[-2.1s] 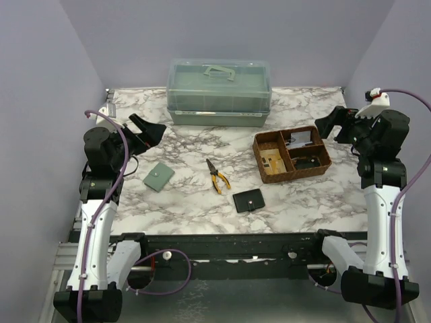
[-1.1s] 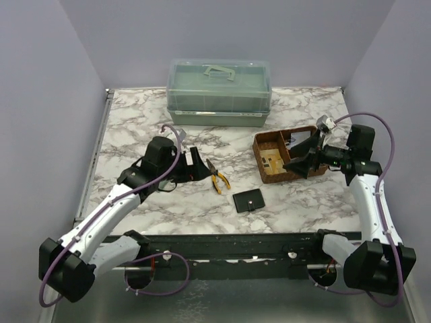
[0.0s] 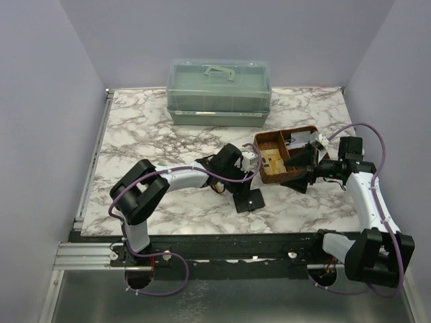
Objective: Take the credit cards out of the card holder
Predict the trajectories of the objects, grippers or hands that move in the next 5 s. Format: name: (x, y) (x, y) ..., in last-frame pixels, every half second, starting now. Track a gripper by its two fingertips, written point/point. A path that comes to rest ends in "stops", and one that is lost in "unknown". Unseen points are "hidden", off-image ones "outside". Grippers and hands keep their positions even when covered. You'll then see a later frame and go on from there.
black card holder: (249, 201) (249, 201) (250, 203) (249, 205) (247, 205) (246, 204) (243, 202) (241, 198) (238, 195) (235, 193) (227, 194)
robot's left gripper: (242, 190)/(249, 196) (239, 194)/(245, 200) (246, 198)/(248, 199) (244, 202)/(244, 202) (242, 202)/(242, 202) (242, 201)/(242, 201) (241, 198)/(241, 198) (239, 195)/(239, 195) (233, 192)/(233, 192) (228, 191)/(228, 191) (218, 193)/(218, 193)
robot's right gripper: (281, 181)/(284, 162) (281, 181)/(284, 162) (281, 181)/(284, 162) (275, 187)/(275, 169) (255, 222)/(249, 203) (250, 211)/(247, 196) (246, 204)/(245, 194) (245, 197)/(245, 194) (242, 194)/(242, 191) (240, 192)/(240, 190) (250, 194)/(250, 193)

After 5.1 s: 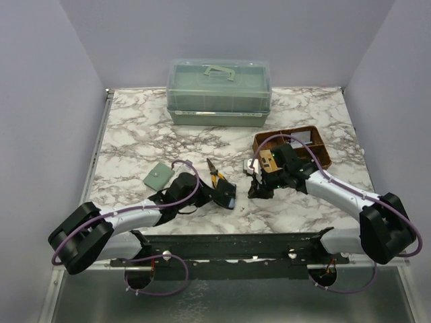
black card holder: (225, 194) (235, 184) (237, 181) (235, 180) (233, 180) (233, 189) (233, 194) (234, 196) (237, 194) (240, 191) (240, 192)
robot's left gripper: (220, 193)/(220, 193) (233, 183)/(233, 183) (234, 181)/(234, 181) (231, 180)/(231, 180) (228, 180)/(228, 180) (222, 186)/(222, 186) (231, 194)/(231, 194) (230, 196)/(230, 196) (230, 196)/(231, 196) (218, 180)/(233, 187) (228, 190)/(244, 206)
robot's right gripper: (248, 197)/(248, 193) (240, 189)/(242, 183) (238, 184)/(243, 178) (240, 178)/(240, 178) (245, 174)/(245, 173) (248, 176)/(248, 175) (245, 190)/(250, 175) (243, 192)/(247, 184) (243, 188)/(243, 188) (246, 183)/(246, 183) (246, 183)/(246, 183)

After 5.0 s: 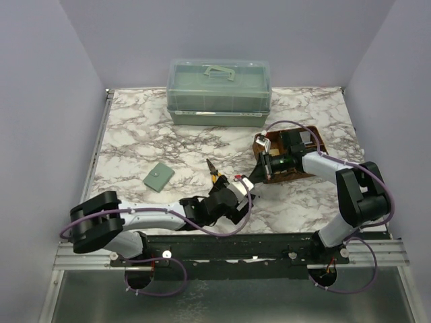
black card holder: (240, 192) (240, 191) (238, 186) (232, 194) (227, 203) (225, 208) (224, 212) (223, 213) (223, 214) (219, 213) (219, 213)
robot's left gripper: (227, 189)/(244, 206) (230, 189)/(234, 193) (229, 189)/(229, 189) (229, 199)/(229, 199) (211, 218)/(213, 218) (204, 199)/(216, 196) (220, 209)/(241, 211) (218, 208)/(240, 210) (224, 210)/(229, 210) (203, 209)/(216, 205) (198, 199)/(214, 194)
robot's right gripper: (246, 183)/(246, 183) (246, 182)/(246, 182) (248, 185)/(248, 181) (255, 198)/(253, 183) (254, 201)/(252, 186) (250, 201)/(249, 189) (252, 184)/(257, 175) (252, 184)/(257, 175) (252, 185)/(257, 176) (252, 189)/(255, 180) (251, 190)/(254, 182)

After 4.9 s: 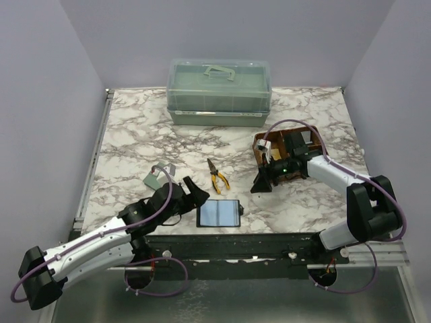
black card holder: (219, 213) (219, 213) (219, 213) (219, 213) (219, 214) (215, 215) (207, 213) stops
robot's left gripper: (194, 201)/(209, 195) (216, 208)/(236, 207) (215, 210)/(233, 210) (219, 212)/(238, 213) (222, 212)/(228, 212) (207, 211)/(213, 209) (185, 201)/(194, 196) (198, 203)/(214, 199) (208, 209)/(223, 208) (210, 212)/(220, 211) (207, 211)/(212, 210)
robot's right gripper: (251, 191)/(254, 182) (250, 190)/(253, 182) (250, 190)/(253, 182) (250, 190)/(253, 182) (250, 190)/(253, 182) (251, 192)/(253, 184) (250, 193)/(252, 185) (250, 193)/(252, 185) (250, 194)/(252, 186) (250, 193)/(252, 185) (247, 197)/(247, 189)

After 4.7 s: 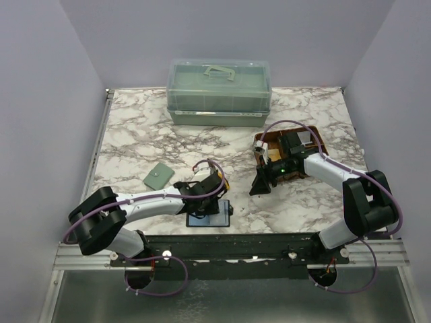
robot's left gripper: (210, 212)/(217, 211) (206, 210)/(211, 208) (209, 209)/(211, 208) (207, 212)/(209, 211) (209, 211)/(210, 210) (209, 210)/(210, 210) (209, 210)/(210, 210) (209, 210)/(210, 210) (207, 211)/(208, 210) (203, 211)/(209, 209) (201, 208)/(212, 202)
robot's right gripper: (250, 193)/(252, 185) (242, 198)/(241, 192) (225, 197)/(228, 193) (218, 198)/(223, 195) (217, 200)/(222, 197) (216, 202)/(219, 200) (215, 202)/(219, 198) (216, 202)/(220, 198) (215, 204)/(219, 202) stops

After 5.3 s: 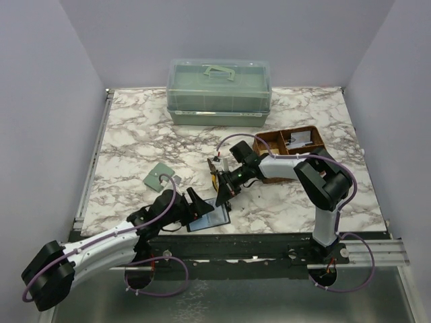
black card holder: (207, 215) (209, 215) (209, 215) (209, 215) (209, 215) (208, 215) (206, 209) (207, 198) (210, 190) (213, 188) (220, 185)
robot's left gripper: (202, 215)/(213, 208) (207, 213)/(218, 207) (208, 214)/(219, 208) (206, 215)/(218, 208) (203, 217)/(215, 213) (201, 219)/(204, 217) (203, 206)/(203, 206) (208, 197)/(208, 197) (210, 192)/(210, 192) (213, 190)/(213, 190) (218, 187)/(218, 187)
robot's right gripper: (216, 205)/(216, 205) (213, 208)/(215, 208) (212, 210)/(214, 211) (210, 212)/(211, 213) (207, 210)/(208, 211) (207, 208)/(209, 208) (217, 195)/(216, 192) (220, 192)/(219, 190) (222, 191)/(220, 191) (222, 191)/(220, 190) (222, 187)/(221, 187)

